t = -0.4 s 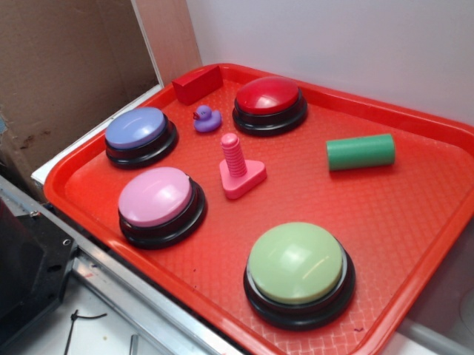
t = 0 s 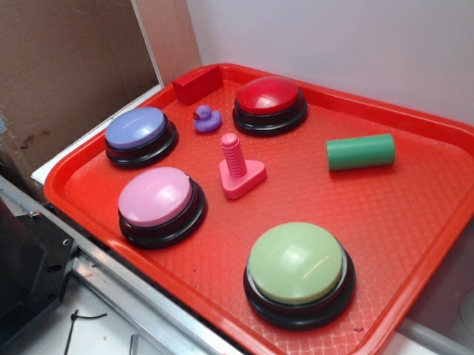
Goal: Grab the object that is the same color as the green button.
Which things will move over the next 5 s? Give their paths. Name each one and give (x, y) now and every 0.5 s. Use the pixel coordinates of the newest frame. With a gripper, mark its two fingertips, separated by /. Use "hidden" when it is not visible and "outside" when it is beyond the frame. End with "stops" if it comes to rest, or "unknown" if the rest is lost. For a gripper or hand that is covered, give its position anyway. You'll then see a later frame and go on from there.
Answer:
green cylinder: (361, 152) (361, 152) (361, 152) (361, 152) (361, 152) (361, 152) (361, 152) (360, 152) (359, 151) (364, 149) (358, 139)
robot's right gripper: outside outside outside outside outside/(233, 18) (273, 20)/(297, 50) (327, 53)/(346, 86) (310, 112)/(321, 147) (321, 133)/(331, 167) (329, 146)/(337, 178) (323, 148)/(331, 171)

